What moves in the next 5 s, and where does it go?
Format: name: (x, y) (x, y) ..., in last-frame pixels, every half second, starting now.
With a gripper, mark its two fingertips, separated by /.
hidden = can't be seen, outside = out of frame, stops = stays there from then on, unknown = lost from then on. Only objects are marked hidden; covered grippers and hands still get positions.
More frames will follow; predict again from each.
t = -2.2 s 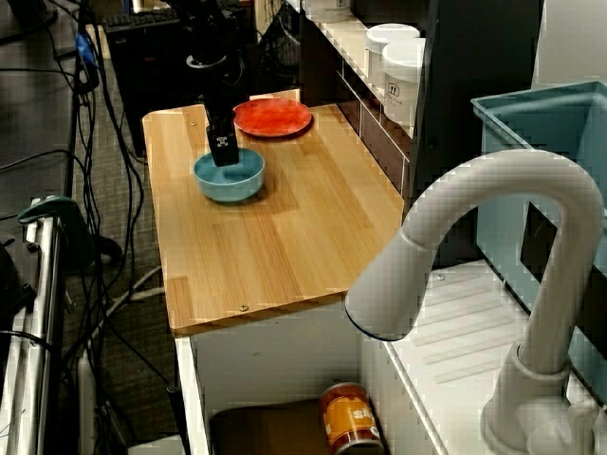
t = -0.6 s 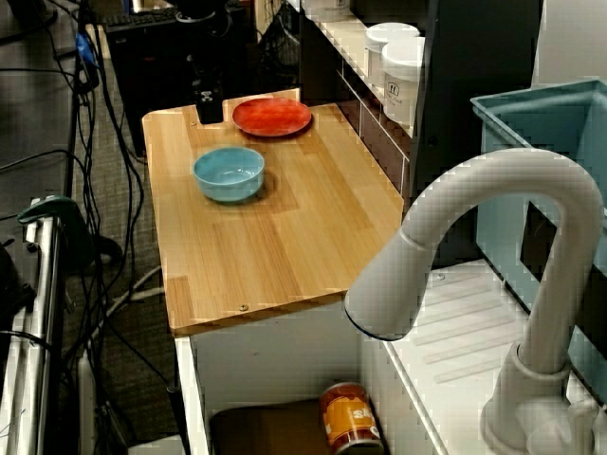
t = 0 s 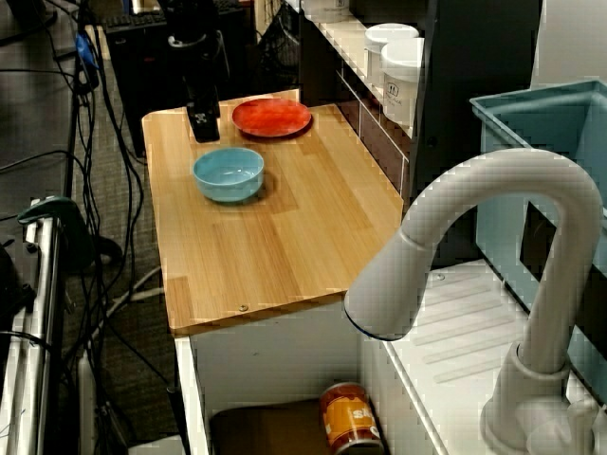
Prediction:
light blue bowl: (229, 174) (229, 175) (231, 193) (236, 206) (240, 215) (247, 223) (249, 225) (249, 225) (249, 225) (267, 228) (295, 228)
black robot gripper: (208, 139)/(205, 133) (232, 151)/(229, 144) (221, 170)/(218, 162) (220, 179)/(217, 172) (214, 191)/(212, 183) (203, 206)/(202, 197) (193, 211)/(192, 202) (176, 230)/(175, 220) (180, 252)/(178, 241) (211, 259)/(209, 248) (241, 249)/(238, 239)

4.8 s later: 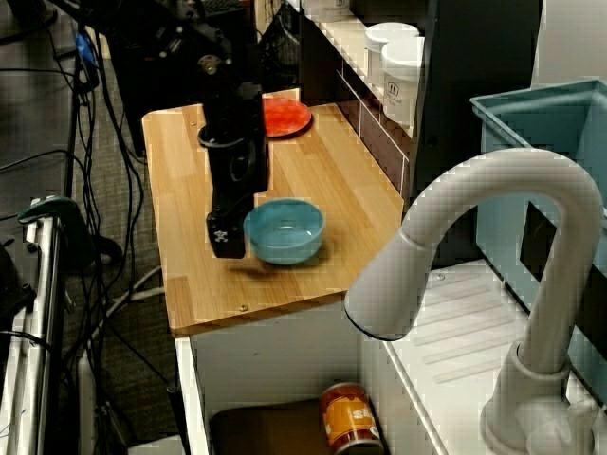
light blue bowl: (284, 231) (311, 224) (328, 219) (327, 219) (327, 219) (327, 219) (328, 218) (321, 214) (313, 210) (319, 211) (321, 212)
black robot gripper: (230, 255)/(227, 245) (258, 240)/(256, 230) (275, 227)/(273, 218) (267, 203)/(266, 194) (288, 187)/(283, 174) (326, 191)/(312, 170) (332, 193)/(317, 171) (302, 207)/(292, 185) (286, 206)/(280, 184) (294, 191)/(285, 170) (305, 180)/(295, 160)

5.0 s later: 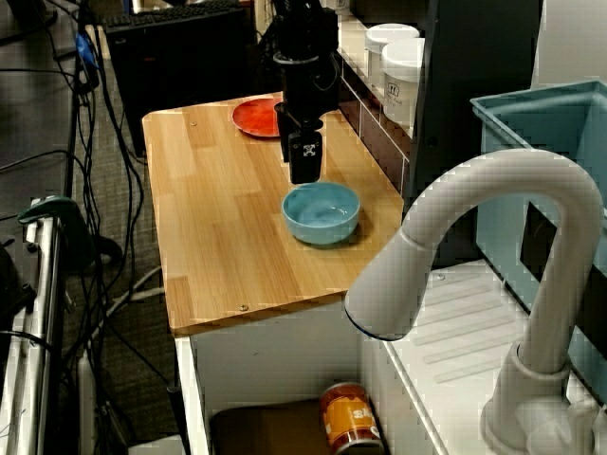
light blue bowl: (321, 212) (317, 211) (306, 208) (286, 200) (276, 181) (265, 162) (255, 143) stops
black robot gripper: (305, 180)/(295, 160) (298, 201)/(288, 179) (289, 207)/(280, 185) (278, 189)/(268, 169) (266, 167)/(256, 150) (255, 146)/(245, 131) (244, 124)/(233, 113) (238, 115)/(228, 105) (235, 96)/(225, 88) (239, 94)/(231, 86) (244, 111)/(239, 103)

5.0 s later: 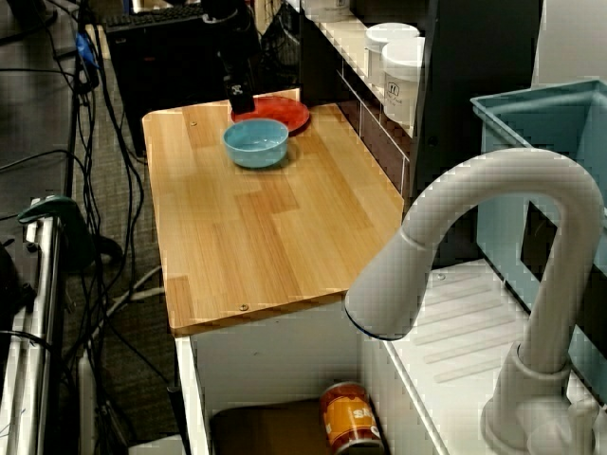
light blue bowl: (255, 143) (254, 149) (247, 176) (240, 203) (239, 213) stops
black robot gripper: (244, 111)/(239, 103) (252, 123)/(247, 116) (250, 148)/(246, 140) (248, 173)/(244, 165) (256, 169)/(253, 161) (259, 160)/(256, 153) (230, 161)/(228, 153) (213, 162)/(211, 153) (193, 189)/(190, 179) (164, 220)/(163, 210) (172, 228)/(171, 218)

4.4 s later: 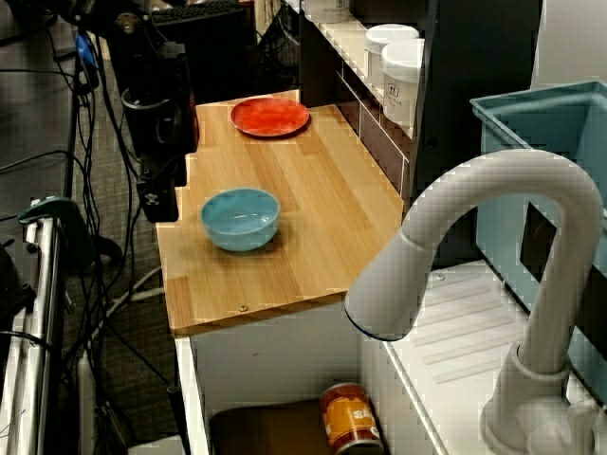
light blue bowl: (240, 218) (240, 218) (240, 218) (249, 216) (272, 207) (272, 206) (272, 206) (272, 206) (272, 206) (276, 202) (249, 186)
black robot gripper: (162, 219)/(161, 209) (170, 226)/(169, 216) (179, 234)/(177, 224) (200, 237)/(198, 227) (227, 228)/(225, 219) (220, 215)/(218, 206) (221, 195)/(219, 187) (254, 202)/(248, 187) (279, 214)/(269, 193) (276, 198)/(272, 188) (249, 175)/(247, 167)

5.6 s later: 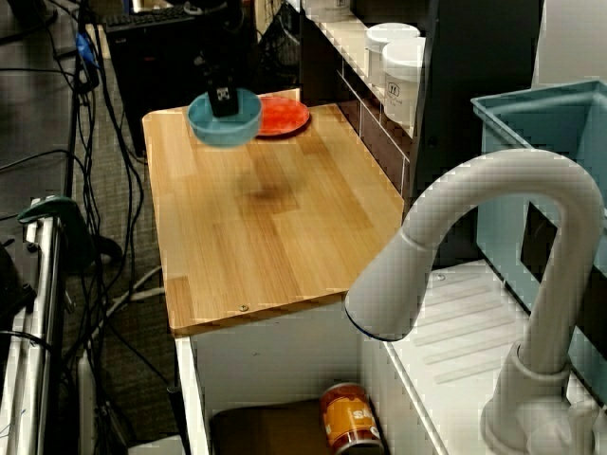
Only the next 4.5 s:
light blue bowl: (225, 118) (229, 78) (229, 70) (220, 102) (209, 125) (210, 134) (213, 141) stops
black robot gripper: (226, 114)/(222, 106) (227, 76)/(223, 70) (225, 69)/(221, 63) (217, 99)/(214, 92) (208, 120)/(205, 113) (209, 125)/(205, 117) (212, 120)/(204, 109) (209, 113)/(201, 102) (200, 106)/(193, 96) (197, 100)/(191, 91)

